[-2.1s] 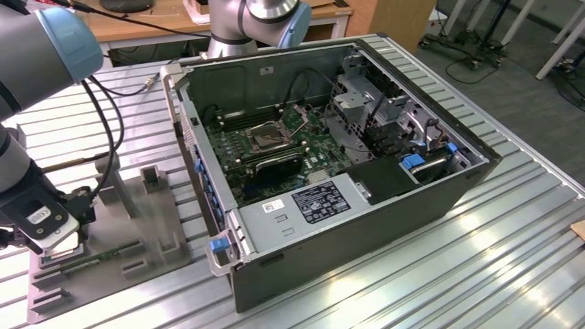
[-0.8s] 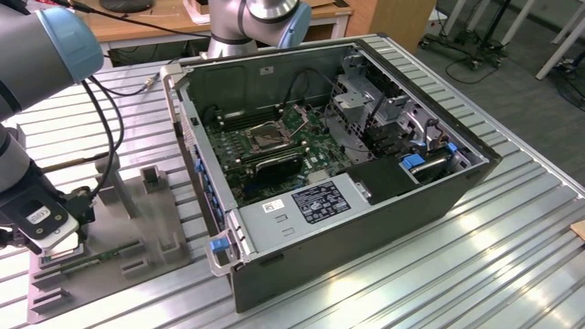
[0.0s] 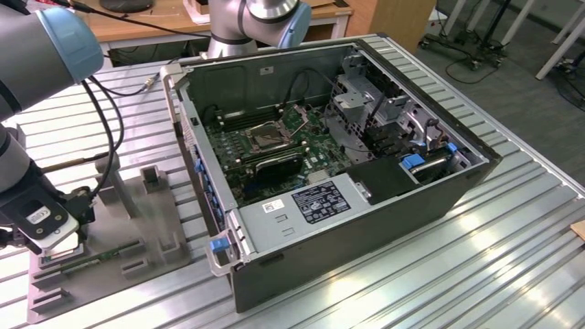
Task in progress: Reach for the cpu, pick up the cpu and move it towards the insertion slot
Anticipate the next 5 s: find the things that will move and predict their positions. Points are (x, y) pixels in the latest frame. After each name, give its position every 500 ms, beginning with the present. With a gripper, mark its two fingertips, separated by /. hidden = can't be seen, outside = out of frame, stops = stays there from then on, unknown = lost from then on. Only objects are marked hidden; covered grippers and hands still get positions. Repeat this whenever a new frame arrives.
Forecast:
square silver CPU chip: (60, 247) (60, 247) (60, 247) (60, 247) (59, 245) (57, 242) (55, 238) (53, 236) (52, 235) (50, 233) (46, 229)
black two-finger gripper: (36, 252)/(85, 239) (38, 252)/(83, 239) (40, 251)/(81, 240) (40, 251)/(80, 240) (39, 250)/(80, 239) (37, 247)/(77, 236) (34, 244)/(75, 232) (33, 242)/(73, 230) (32, 241)/(72, 228) (29, 239)/(70, 227) (25, 235)/(66, 222)

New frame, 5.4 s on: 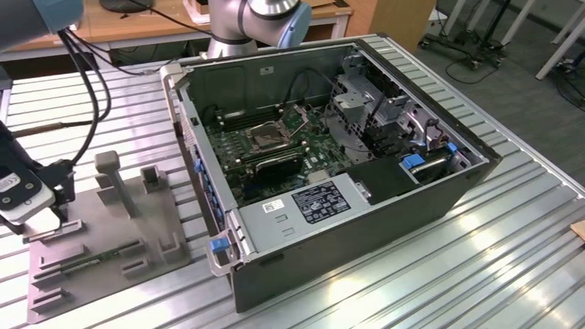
square silver CPU chip: (42, 226) (38, 222) (35, 219) (34, 218) (32, 216) (31, 215) (29, 214) (22, 208) (16, 203) (11, 199) (10, 197)
black two-finger gripper: (21, 231)/(63, 219) (17, 228)/(60, 216) (14, 225)/(57, 213) (12, 224)/(56, 212) (11, 222)/(55, 211) (9, 221)/(53, 210) (7, 219)/(52, 208) (2, 213)/(46, 202) (0, 208)/(42, 197) (0, 204)/(39, 194) (0, 203)/(38, 192)

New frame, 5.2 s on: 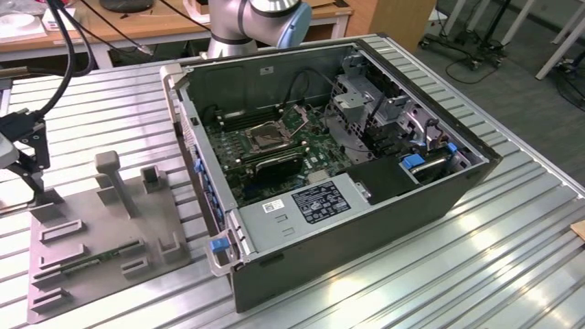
square silver CPU chip: (9, 196) (9, 196) (8, 195) (4, 188) (2, 182) (1, 176) (0, 172) hidden hidden hidden hidden
black two-finger gripper: (0, 202)/(37, 192) (0, 201)/(37, 191) (0, 200)/(36, 190) (0, 193)/(31, 183) (0, 187)/(25, 177) (0, 180)/(20, 170) (0, 174)/(15, 165) (0, 171)/(12, 162) (0, 168)/(10, 159) stops

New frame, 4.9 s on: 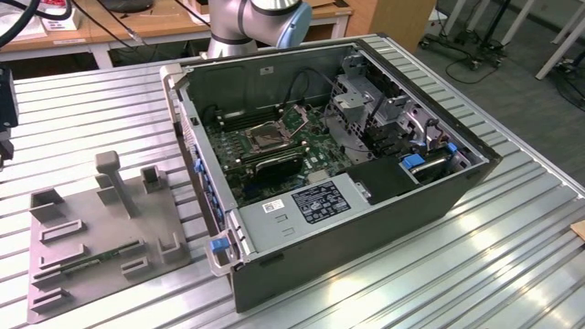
square silver CPU chip: hidden hidden hidden hidden (0, 161) (0, 161) (1, 159) (3, 157) (7, 156) (12, 154) (16, 153)
black two-finger gripper: (0, 166)/(8, 157) (0, 166)/(9, 157) (0, 166)/(10, 157) (0, 165)/(13, 156) (0, 164)/(16, 155) (0, 164)/(17, 155) (0, 164)/(21, 154) (0, 162)/(25, 153) (0, 161)/(31, 152) (0, 160)/(37, 150) (0, 159)/(43, 149)

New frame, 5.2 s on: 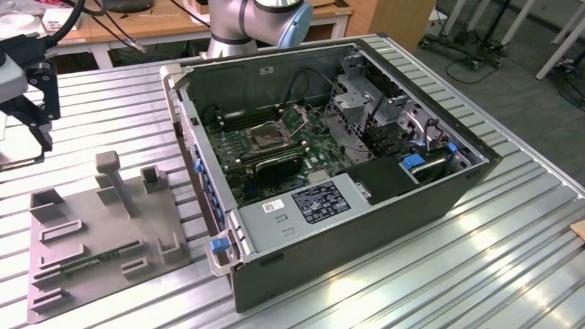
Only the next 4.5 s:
square silver CPU chip: (18, 153) (20, 153) (21, 153) (24, 152) (28, 150) (34, 149) (41, 148) (48, 146) (54, 145) (62, 143)
black two-finger gripper: (0, 158)/(46, 148) (0, 158)/(47, 148) (0, 157)/(48, 148) (2, 157)/(52, 147) (5, 156)/(56, 146) (10, 155)/(63, 145) (17, 153)/(69, 143) (24, 152)/(76, 142) (31, 150)/(82, 141) (39, 149)/(88, 140)

